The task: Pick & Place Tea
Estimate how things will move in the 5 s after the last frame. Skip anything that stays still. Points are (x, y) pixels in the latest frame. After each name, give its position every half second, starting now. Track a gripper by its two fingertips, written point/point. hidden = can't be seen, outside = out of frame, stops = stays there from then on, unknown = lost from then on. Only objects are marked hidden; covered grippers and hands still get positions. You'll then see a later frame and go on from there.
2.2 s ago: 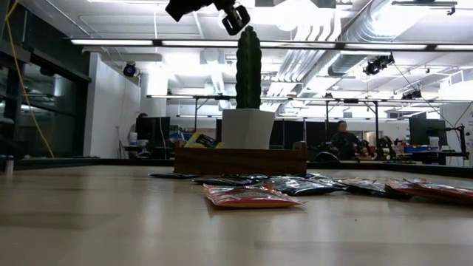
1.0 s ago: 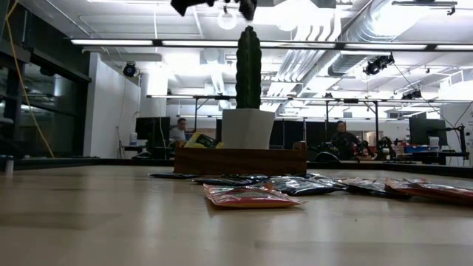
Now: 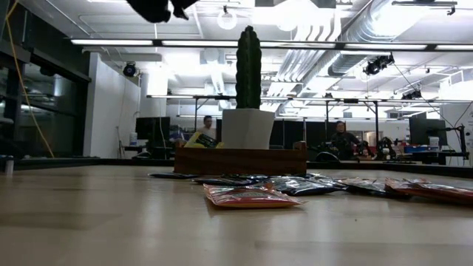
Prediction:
yellow-green tea packet 1: hidden hidden hidden hidden hidden hidden hidden (265, 15) (246, 43) (212, 95) (201, 124)
robot's left gripper: outside outside outside outside outside outside outside outside outside (190, 8)/outside (171, 11)/outside
robot's right gripper: outside outside outside outside outside outside outside outside (253, 29)/(253, 30) (218, 90)/(218, 90) (208, 114)/(208, 114)

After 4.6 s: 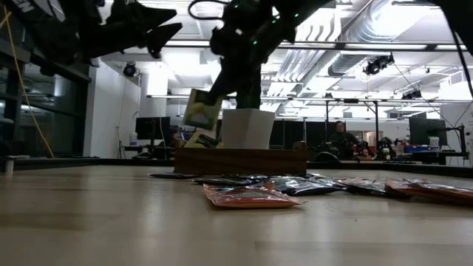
yellow-green tea packet 1: (202, 109) (201, 129) (202, 132) (202, 132) (200, 144) stops
robot's left gripper: (183, 12)/outside (170, 10)/outside (169, 10)/outside (169, 9)/outside (169, 8)/outside (169, 10)/outside (173, 29)/(166, 14) (179, 45)/(171, 29) (183, 56)/(178, 39) (226, 59)/(228, 42) (245, 80)/(249, 63)
robot's right gripper: (210, 97)/(210, 97) (208, 118)/(208, 118) (210, 121)/(210, 121) (210, 122)/(210, 122) (206, 116)/(208, 119) (205, 92)/(209, 99) (250, 73)/(251, 82) (303, 92)/(307, 103) (324, 135)/(334, 146) (324, 147)/(335, 157) (322, 150)/(328, 159)

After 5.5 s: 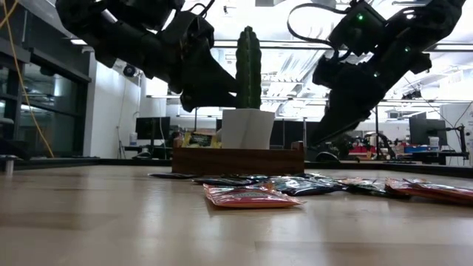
yellow-green tea packet 2: (353, 184) (351, 183) (349, 183) (347, 183) (346, 183) (345, 183) (340, 183) (327, 182) (318, 181) (315, 179) (313, 177)
orange-red tea packet 1: (251, 197) (246, 197) (240, 198) (236, 199) (233, 199) (229, 199) (225, 199) stops
orange-red tea packet 2: (370, 184) (373, 184) (377, 183) (380, 183) (383, 183) (388, 183) stops
orange-red tea packet 3: (432, 190) (433, 190) (435, 190) (437, 190) (438, 190) (442, 190) (446, 190) stops
robot's left gripper: (241, 88)/(242, 72) (240, 88)/(239, 71) (237, 97)/(236, 78) (250, 119)/(253, 95) (309, 133)/(325, 102) (291, 154)/(311, 131) (287, 162)/(309, 139) (288, 171)/(311, 147) (292, 172)/(312, 152) (301, 163)/(301, 162) (300, 162)/(300, 162)
robot's right gripper: (311, 141)/(310, 145) (313, 169)/(313, 172) (332, 183)/(330, 189) (337, 185)/(335, 189) (336, 185)/(335, 189) (348, 187)/(344, 191) (341, 183)/(337, 187) (330, 174)/(327, 179) (328, 172)/(325, 177) (329, 171)/(326, 178) (344, 170)/(338, 181)

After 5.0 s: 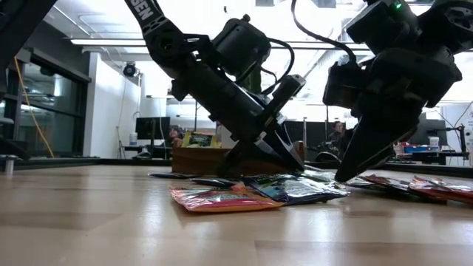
yellow-green tea packet 2: (313, 177) (313, 161) (294, 126) (248, 102) (215, 111) (203, 124) (201, 131) (198, 142) (199, 147) stops
robot's left gripper: (300, 162)/(300, 162) (300, 155)/(300, 155) (295, 93)/(295, 93) (242, 71)/(242, 71) (205, 87)/(205, 87) (193, 105)/(193, 105) (196, 109)/(196, 109) (195, 120)/(195, 120) (192, 115)/(199, 109) (201, 81)/(205, 74) (206, 57)/(206, 55)
robot's right gripper: (344, 170)/(338, 181) (352, 122)/(346, 138) (363, 120)/(358, 133) (355, 122)/(352, 133) (349, 121)/(346, 131) (348, 119)/(345, 130) (343, 119)/(342, 129) (343, 118)/(342, 129) (343, 118)/(342, 129) (364, 127)/(360, 139) (371, 144)/(364, 150)

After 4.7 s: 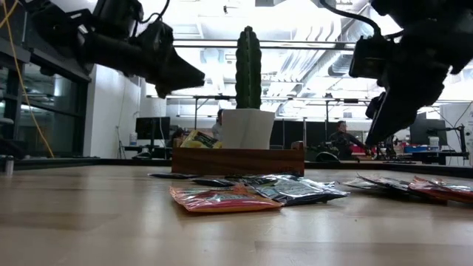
yellow-green tea packet 3: (370, 186) (369, 186) (366, 187) (353, 185) (341, 183) (328, 178) (311, 163) (294, 148) (279, 100) (265, 52) (253, 22)
orange-red tea packet 2: (390, 183) (391, 183) (394, 184) (389, 184) (384, 185) stops
robot's left gripper: (206, 70)/(206, 62) (203, 53)/(203, 52) (192, 68)/(192, 68) (189, 73)/(189, 73) (189, 73)/(189, 73) (186, 79)/(186, 79) (185, 80)/(185, 80) (194, 62)/(194, 62) (205, 41)/(205, 41) (206, 29)/(206, 29) (203, 24)/(208, 10)
robot's right gripper: (375, 135)/(369, 145) (376, 157)/(366, 162) (378, 188)/(368, 190) (371, 202)/(365, 199) (352, 195)/(351, 191) (351, 195)/(351, 194) (347, 192)/(347, 192) (307, 147)/(307, 147) (255, 61)/(255, 61) (260, 31)/(260, 31) (263, 25)/(263, 25)

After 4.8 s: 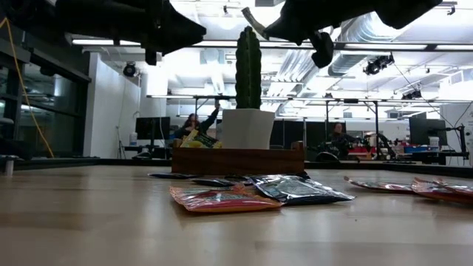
yellow-green tea packet 3: (256, 24) (249, 18) (246, 16) (245, 17) (244, 19) (242, 21) (228, 46) (215, 73) (207, 103) (202, 123) (201, 134)
robot's left gripper: (204, 24)/(207, 16) (215, 11)/outside (234, 0)/outside (238, 5)/outside (240, 1)/(241, 0) (241, 6)/(241, 6) (234, 27)/(234, 27) (208, 60)/(208, 60) (197, 88)/(197, 88) (198, 117)/(198, 117) (199, 119)/(199, 119)
robot's right gripper: (266, 32)/(266, 32) (260, 26)/(260, 26) (256, 25)/(256, 25) (253, 24)/(253, 24) (251, 23)/(251, 23) (245, 16)/(249, 23) outside/(280, 5) (312, 5)/(312, 22) (314, 18)/(315, 35) (317, 23)/(318, 39) (318, 22)/(318, 39)

